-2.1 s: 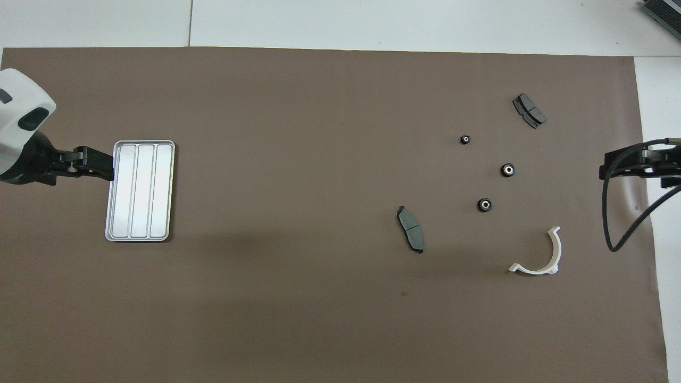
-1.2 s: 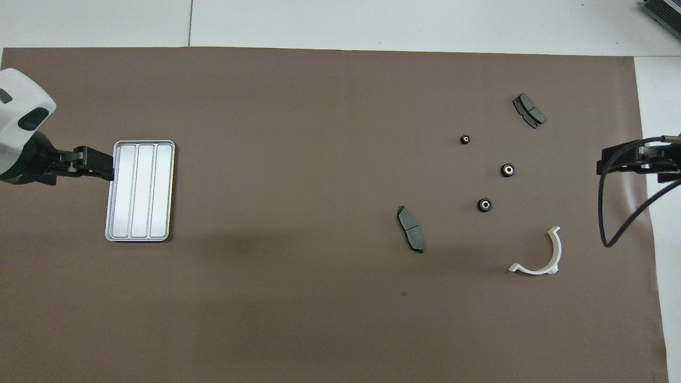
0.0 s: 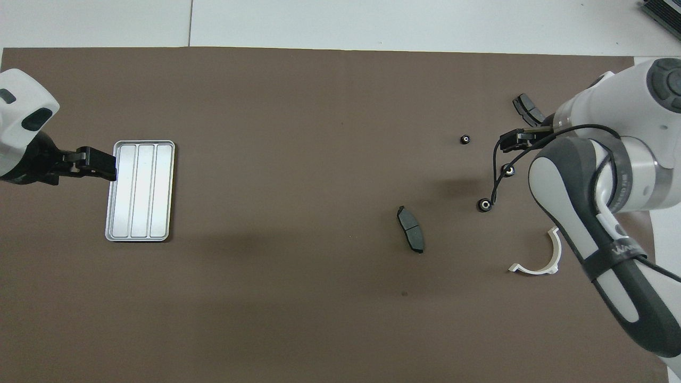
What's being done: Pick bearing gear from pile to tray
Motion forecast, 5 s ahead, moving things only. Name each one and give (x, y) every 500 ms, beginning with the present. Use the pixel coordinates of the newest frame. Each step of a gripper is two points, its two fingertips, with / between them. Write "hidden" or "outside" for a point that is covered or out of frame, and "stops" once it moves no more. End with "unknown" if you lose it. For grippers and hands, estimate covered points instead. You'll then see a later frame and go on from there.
robot's left gripper: (109, 173)/(54, 177) (108, 173)/(52, 177) (107, 173)/(51, 178) (106, 173)/(51, 178) (106, 173)/(51, 178) (106, 173)/(51, 178) (106, 173)/(51, 178) (86, 168)/(31, 175) (84, 161)/(29, 168) (89, 165)/(34, 172) (92, 165)/(38, 172)
robot's right gripper: (543, 150)/(502, 151) (529, 160)/(492, 163) (527, 166)/(491, 169) (522, 170)/(492, 172) (517, 169)/(497, 171) (514, 168)/(501, 169) (501, 161)/(487, 160) (425, 179)/(410, 175) (357, 204)/(343, 198) (329, 213)/(316, 207) (332, 212)/(308, 203)

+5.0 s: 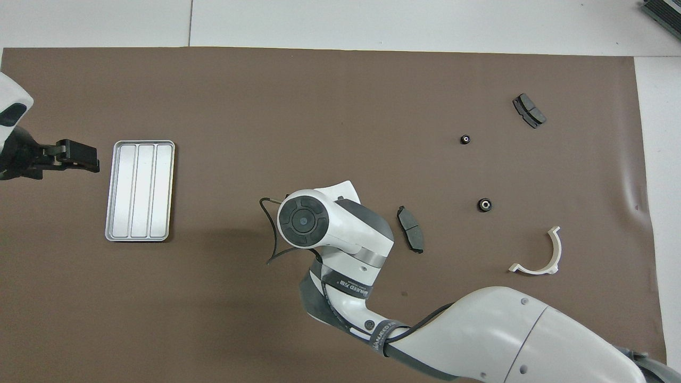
black bearing gear: hidden (316, 211) (316, 211) (316, 211) (316, 211) (316, 211) hidden hidden hidden (200, 168) (143, 177)
black bearing gear: (484, 204) (484, 204) hidden hidden (484, 204) (484, 204) (484, 204) (484, 204) (486, 198) (488, 176) hidden
robot's left gripper: (92, 165)/(38, 172) (132, 160)/(79, 171) (242, 163)/(195, 169) (308, 176)/(268, 178) (325, 192)/(291, 193) (328, 200)/(301, 200) (323, 202)/(305, 202) (319, 202)/(308, 202) (306, 192)/(294, 192) (202, 156)/(190, 156) (138, 169)/(126, 167)
robot's right gripper: (334, 211)/(308, 202) (380, 181)/(342, 170) (470, 150)/(427, 147) (503, 165)/(465, 171) (502, 195)/(468, 204) (503, 203)/(470, 213) (497, 206)/(476, 212) (496, 205)/(478, 210) (492, 205)/(480, 208) (500, 179)/(486, 180) (441, 168)/(426, 166)

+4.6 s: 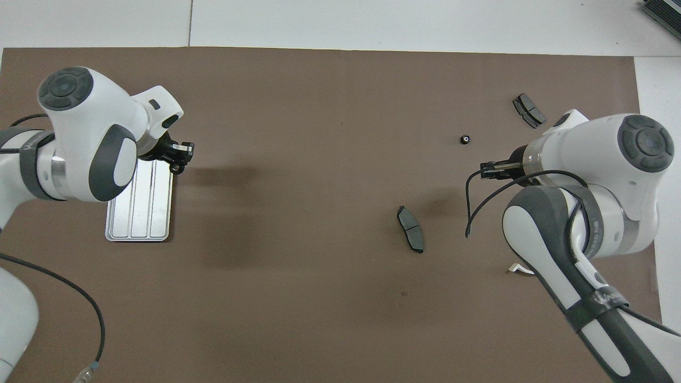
black bearing gear: (177, 167) (133, 180) (146, 178) (146, 178) hidden hidden (146, 178) stops
black bearing gear: (488, 168) hidden hidden hidden hidden (320, 191) (320, 191) (320, 191) (320, 191) hidden hidden
robot's left gripper: (179, 159)/(166, 158) (139, 172)/(127, 171) (151, 171)/(123, 167) (183, 163)/(148, 160) (211, 160)/(176, 160) (241, 158)/(207, 161) (306, 174)/(275, 179) (326, 178)/(297, 182) (330, 180)/(302, 184) (336, 188)/(310, 191) (329, 187)/(315, 189)
robot's right gripper: (497, 172)/(483, 172) (418, 170)/(404, 167) (350, 181)/(337, 176) (326, 191)/(314, 185) (333, 197)/(311, 188) (388, 167)/(350, 156) (458, 130)/(418, 127) (482, 124)/(446, 127) (480, 135)/(446, 139) (478, 138)/(448, 142) (476, 140)/(455, 143)

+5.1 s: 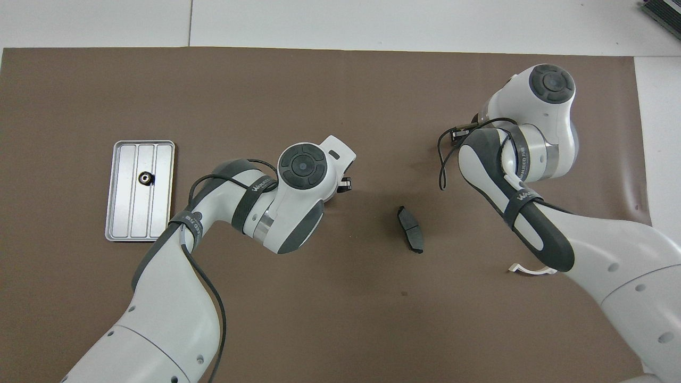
black bearing gear: hidden (293, 167) (175, 155) (131, 193) (131, 215) (131, 217) (131, 217) hidden hidden (131, 217) (131, 217)
robot's left gripper: (328, 188)/(314, 189) (293, 163)/(279, 165) (177, 153)/(161, 153) (137, 192)/(122, 190) (136, 214)/(121, 211) (141, 204)/(107, 198) (165, 186)/(130, 183) (228, 173)/(196, 174) (297, 163)/(268, 165) (325, 160)/(298, 163) (327, 170)/(302, 172)
robot's right gripper: (476, 140)/(456, 143) (471, 141)/(463, 142) (471, 138)/(462, 138) (424, 140)/(414, 138) (349, 162)/(340, 158) (322, 184)/(313, 180) (336, 186)/(307, 175) (404, 143)/(364, 132) (502, 120)/(457, 114) (585, 127)/(535, 122) (675, 170)/(618, 165)

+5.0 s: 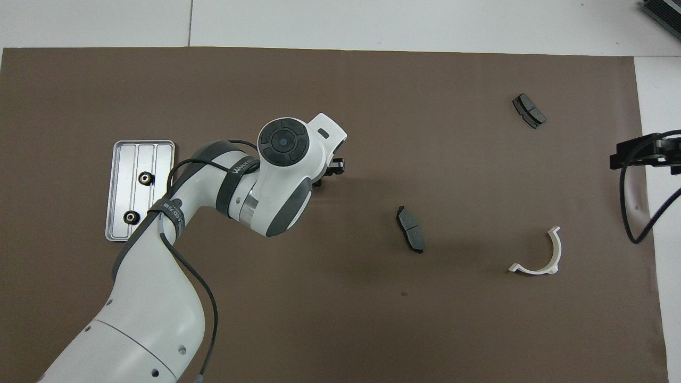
small black bearing gear: (317, 182) hidden hidden hidden hidden hidden hidden (182, 164) (145, 198) (149, 206) (146, 213)
robot's left gripper: (327, 169)/(302, 171) (328, 176)/(305, 177) (327, 178)/(306, 179) (326, 180)/(308, 181) (322, 181)/(313, 181) (319, 179)/(310, 180) (269, 154)/(259, 155) (176, 165)/(166, 164) (143, 196)/(133, 193) (147, 200)/(125, 194) (134, 196)/(100, 189)
robot's right gripper: (673, 168)/(616, 163) (677, 184)/(619, 178) (674, 184)/(617, 179) (671, 184)/(614, 179) (661, 180)/(603, 178) (655, 180)/(597, 177) (657, 180)/(599, 177) (662, 181)/(604, 177) stops

